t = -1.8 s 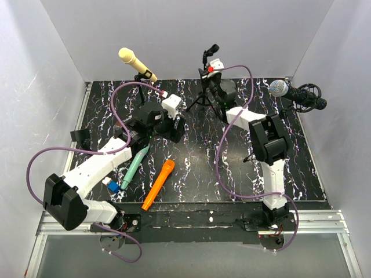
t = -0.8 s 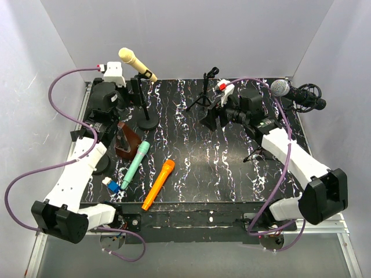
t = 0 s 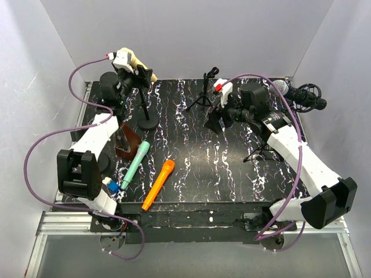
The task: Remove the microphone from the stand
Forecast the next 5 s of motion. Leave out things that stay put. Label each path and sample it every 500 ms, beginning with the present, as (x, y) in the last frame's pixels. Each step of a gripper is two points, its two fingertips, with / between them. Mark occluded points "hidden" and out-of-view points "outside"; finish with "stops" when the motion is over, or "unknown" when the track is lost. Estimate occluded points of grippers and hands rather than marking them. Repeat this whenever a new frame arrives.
cream microphone: (137, 64) (154, 71) (171, 78) (180, 82) (182, 85) (180, 86) (187, 89) (187, 88) (188, 89) (191, 82) (220, 44)
black round-base microphone stand: (146, 107) (157, 111) (169, 116) (177, 124) (181, 125) (182, 126) (190, 130) stops
robot's left gripper: (136, 66)/(151, 69) (143, 57)/(150, 58) (172, 69)/(177, 72) (188, 78)/(192, 82) (187, 79)/(191, 82) (172, 79)/(178, 87) (175, 95)/(178, 104) (187, 101)/(188, 104) (188, 101)/(189, 105) (187, 101)/(189, 105) (184, 95)/(189, 104)
robot's right gripper: (205, 124)/(216, 111) (205, 125)/(215, 111) (194, 108)/(202, 89) (185, 110)/(193, 91) (185, 103)/(189, 96) (184, 102)/(187, 95) (192, 106)/(194, 98) (191, 106)/(193, 99) (183, 95)/(187, 86) (187, 85)/(189, 80) (214, 47)/(219, 39)

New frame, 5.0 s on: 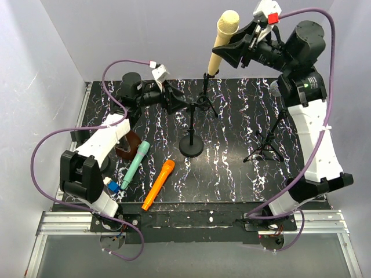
cream microphone: (223, 41) (213, 54) (203, 54) (167, 85) (145, 137) (148, 161) stops
robot's left gripper: (184, 94)/(189, 104) (189, 63)/(196, 79) (203, 66)/(205, 71) (174, 71)/(179, 76) (136, 156)/(142, 159) (142, 171)/(147, 173) (144, 162)/(156, 167) (168, 123)/(175, 135) (171, 124)/(174, 138) (172, 120)/(176, 134) (169, 115)/(175, 130)
robot's right gripper: (214, 47)/(219, 38) (205, 59)/(209, 52) (192, 58)/(195, 51) (206, 102)/(212, 84) (215, 121)/(223, 103) (216, 121)/(224, 103) (216, 124)/(225, 107) (213, 131)/(221, 118) (213, 159)/(220, 151) (207, 144)/(215, 135) (200, 116)/(203, 101)

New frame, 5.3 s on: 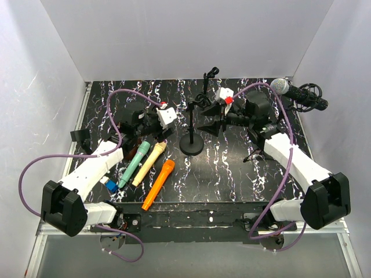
black round-base microphone stand: (192, 129) (191, 128) (191, 127) (192, 128) (193, 130) (195, 134) (197, 136) (199, 135) stops
robot's left gripper: (168, 116)/(175, 131) (167, 117)/(174, 131) (172, 120)/(177, 134) (187, 125)/(187, 137) (188, 125)/(188, 128) (188, 127)/(188, 129) (188, 134)/(192, 136) (183, 119)/(190, 130) (192, 131)/(195, 133) (195, 131)/(195, 130) (181, 129)/(188, 124)
robot's right gripper: (197, 126)/(200, 113) (192, 124)/(199, 114) (188, 113)/(189, 112) (191, 114)/(191, 114) (191, 114)/(191, 114) (192, 115)/(192, 115) (194, 124)/(194, 124) (197, 120)/(197, 120) (198, 119)/(198, 119) (199, 119)/(199, 119) (199, 122)/(199, 122)

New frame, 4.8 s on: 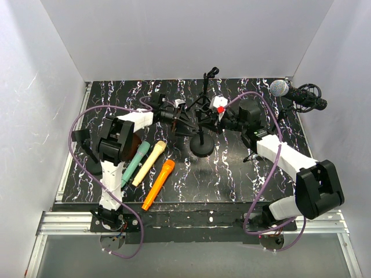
robot's left gripper: (193, 135)/(195, 127) (179, 124)/(184, 137) (196, 127)/(196, 137) (197, 128)/(198, 129) (186, 117)/(187, 117) (186, 120)/(190, 128) (196, 126)/(197, 133) (199, 130)/(199, 132) (198, 130)/(198, 129) (188, 135)/(193, 124) (193, 119)/(196, 134)

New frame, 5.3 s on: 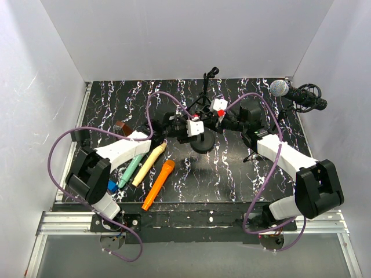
black round-base microphone stand: (202, 133) (206, 135) (201, 132) (191, 126) (189, 131) (188, 133) (179, 130) (166, 124) (159, 122) (153, 119) (149, 117)
robot's left gripper: (196, 124)/(197, 136) (197, 127)/(198, 132) (188, 125)/(190, 127) (185, 122)/(187, 126) (177, 116)/(185, 129) (186, 113)/(192, 126) (185, 127)/(187, 130) (160, 116)/(163, 119) (144, 106)/(157, 112) (148, 80)/(164, 88) (240, 115)/(247, 129)
robot's right gripper: (199, 122)/(199, 122) (201, 120)/(201, 120) (203, 127)/(203, 127) (204, 128)/(204, 128) (207, 131)/(207, 131) (208, 142)/(211, 133) (211, 140)/(217, 124) (210, 143)/(217, 128) (211, 143)/(217, 128) (228, 144)/(237, 127) (284, 135)/(307, 126)

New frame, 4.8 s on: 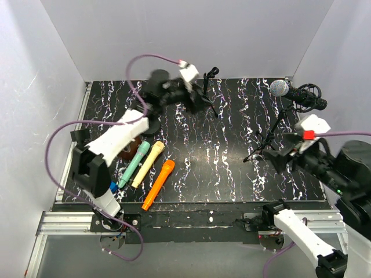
black microphone with silver head: (296, 95) (296, 95) (294, 93) (281, 94) (239, 94) (222, 102) (221, 100) stops
black tripod stand with shock mount: (279, 126) (279, 126) (279, 126) (265, 127) (220, 129) (207, 134) (211, 131) (215, 126) stops
robot's left gripper: (202, 90)/(211, 103) (266, 132)/(275, 146) (280, 116)/(286, 124) (271, 125)/(272, 127) (220, 124)/(221, 126) (208, 134)/(209, 136) (223, 125)/(224, 127) (208, 115)/(218, 132) (198, 87)/(211, 109) (208, 88)/(220, 107) (210, 87)/(216, 98)
robot's right gripper: (262, 148)/(280, 133) (299, 113)/(327, 109) (302, 106)/(330, 104) (290, 93)/(317, 87) (248, 93)/(263, 78) (243, 110)/(255, 92) (254, 91)/(273, 82) (250, 107)/(266, 89) (232, 107)/(239, 82) (224, 109)/(230, 85) (223, 111)/(227, 87)

